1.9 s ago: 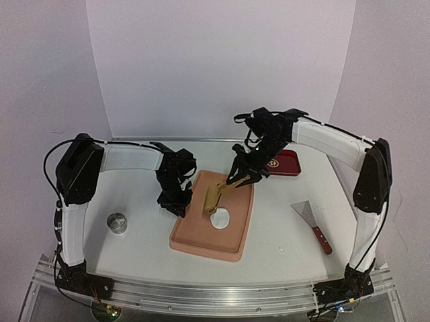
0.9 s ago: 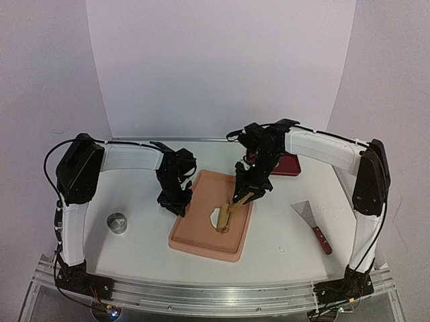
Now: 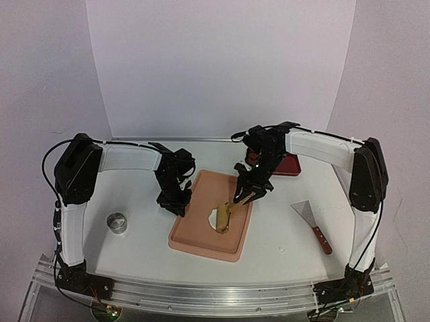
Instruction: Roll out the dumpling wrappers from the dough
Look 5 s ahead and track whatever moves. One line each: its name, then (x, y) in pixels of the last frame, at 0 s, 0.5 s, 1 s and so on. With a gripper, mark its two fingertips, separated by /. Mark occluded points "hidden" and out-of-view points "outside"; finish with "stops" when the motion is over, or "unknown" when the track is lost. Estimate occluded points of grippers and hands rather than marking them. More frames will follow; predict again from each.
wooden dough roller: (230, 212) (227, 212) (212, 213) (202, 213) (198, 210) (211, 198) (224, 210) (224, 210) (222, 209) (216, 209) (213, 209)
white dough: (218, 219) (218, 219) (216, 218) (215, 216) (214, 214) (214, 214) (212, 214) (212, 214) (211, 215) stops
right gripper: (234, 202)/(243, 205) (231, 202)/(240, 205) (217, 204)/(226, 207) (207, 204)/(215, 207) (201, 201)/(210, 204) (214, 191)/(224, 193) (224, 202)/(234, 205) (226, 203)/(236, 205) (227, 201)/(236, 205) (222, 201)/(230, 205) (220, 200)/(227, 204)

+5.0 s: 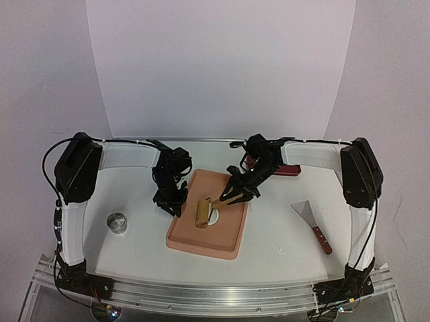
wooden dough roller: (213, 209) (209, 207) (200, 207) (213, 202) (220, 200) (223, 205) (221, 206) (220, 205) (210, 202) (211, 201) (213, 200)
left gripper: (173, 216)/(179, 217) (173, 215)/(179, 217) (173, 214)/(178, 215) (170, 213)/(177, 214) (172, 209)/(182, 210) (172, 205)/(184, 207) (174, 208)/(182, 209) stops
right gripper: (220, 200)/(227, 204) (215, 199)/(223, 203) (205, 199)/(213, 203) (217, 196)/(226, 199) (223, 193)/(233, 197) (226, 197)/(235, 202) (225, 199)/(233, 204) (226, 199)/(233, 205) (218, 197)/(224, 202) (218, 195)/(226, 200) (219, 193)/(228, 199)

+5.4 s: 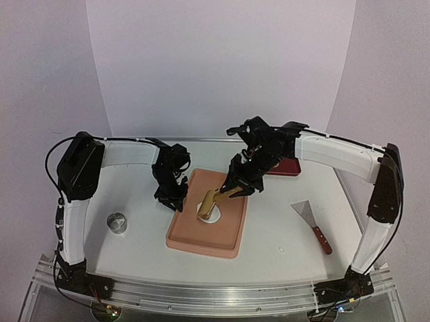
wooden dough roller: (215, 200) (219, 209) (218, 210) (218, 209) (211, 209) (202, 208) (200, 210) (213, 205) (223, 211) (215, 211) (213, 211)
pink tray: (208, 213) (208, 213) (208, 213) (208, 213) (208, 213) (208, 213) (208, 216) (207, 219) (206, 224) stops
white dough: (208, 212) (208, 212) (208, 212) (208, 212) (206, 212) (205, 213) (205, 215) (203, 216) (201, 220) stops
left gripper: (175, 211)/(181, 212) (175, 211)/(181, 212) (175, 211)/(181, 212) (175, 211)/(181, 212) (175, 211)/(181, 212) (175, 211)/(181, 212) (175, 214)/(181, 215) (173, 212)/(179, 214) (173, 212)/(178, 214) (172, 213)/(180, 216) (168, 218)/(177, 221)
right gripper: (220, 192)/(229, 197) (222, 202)/(232, 205) (220, 204)/(230, 207) (222, 203)/(231, 206) (216, 202)/(224, 205) (208, 201)/(216, 205) (205, 203)/(213, 206) (219, 197)/(227, 201) (227, 203)/(236, 206) (218, 203)/(227, 206) (216, 204)/(226, 207)

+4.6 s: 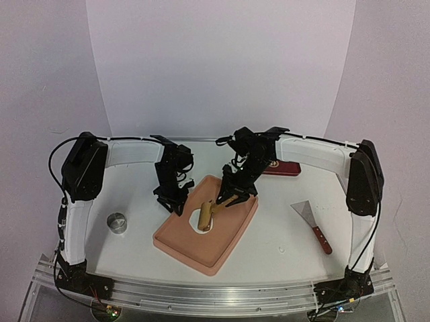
wooden dough roller: (214, 211) (213, 212) (213, 212) (213, 213) (215, 213) (215, 214) (214, 216) (213, 217) (211, 218) (217, 220) (229, 222)
left gripper: (171, 213)/(180, 216) (168, 219)/(177, 221) (164, 222)/(176, 224) (162, 223)/(170, 225) stops
right gripper: (216, 203)/(226, 206) (216, 205)/(226, 208) (217, 206)/(226, 209) (217, 206)/(226, 209) (221, 207)/(229, 210) (222, 208)/(229, 212) (221, 210)/(228, 214) (221, 211)/(228, 215) (219, 212)/(226, 217) (225, 215)/(232, 219) (238, 216)/(245, 221)

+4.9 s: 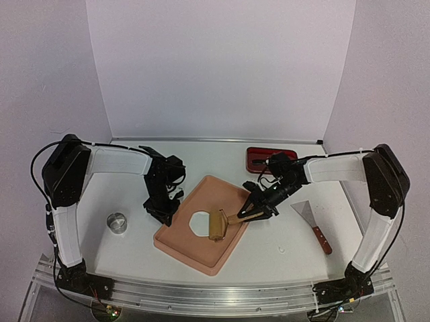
wooden dough roller: (229, 222) (230, 221) (222, 219) (227, 220) (233, 220) (231, 209) (219, 205) (204, 207) (199, 210) (210, 212) (215, 214)
right gripper: (238, 217)/(245, 221) (239, 214)/(246, 219) (230, 212)/(237, 217) (233, 213)/(241, 217) (239, 214)/(247, 218) (236, 203)/(245, 207) (222, 198)/(231, 202) (207, 200)/(216, 205) (204, 203)/(212, 207) (216, 206)/(224, 210) (222, 208)/(230, 212)

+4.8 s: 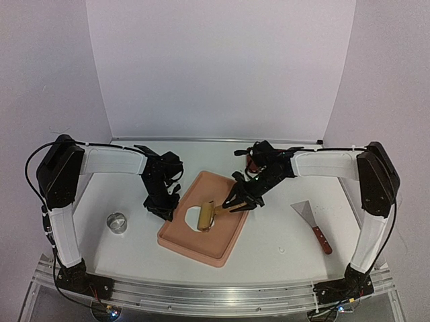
wooden dough roller: (216, 213) (215, 215) (214, 217) (232, 210) (255, 201) (268, 209) (259, 216) (244, 210) (243, 210) (252, 210) (253, 211)
pink tray: (207, 219) (207, 219) (207, 219) (207, 219) (207, 219) (207, 219) (200, 216) (190, 212) (185, 211) stops
white dough: (199, 219) (199, 219) (199, 219) (199, 219) (199, 219) (199, 219) (193, 217) (183, 214) (178, 213) stops
left gripper: (166, 220)/(171, 221) (166, 220)/(171, 221) (166, 220)/(171, 221) (163, 220)/(172, 222) (160, 221)/(172, 223) (150, 212)/(170, 214) (130, 209)/(155, 207) (109, 216)/(135, 211) (101, 222)/(127, 215) stops
right gripper: (222, 207)/(230, 211) (222, 210)/(229, 214) (222, 212)/(229, 216) (239, 205)/(247, 209) (260, 196)/(269, 199) (272, 203)/(281, 206) (264, 208)/(272, 212) (249, 203)/(257, 207) (250, 205)/(261, 209) (261, 207)/(281, 209) (265, 207)/(290, 208)

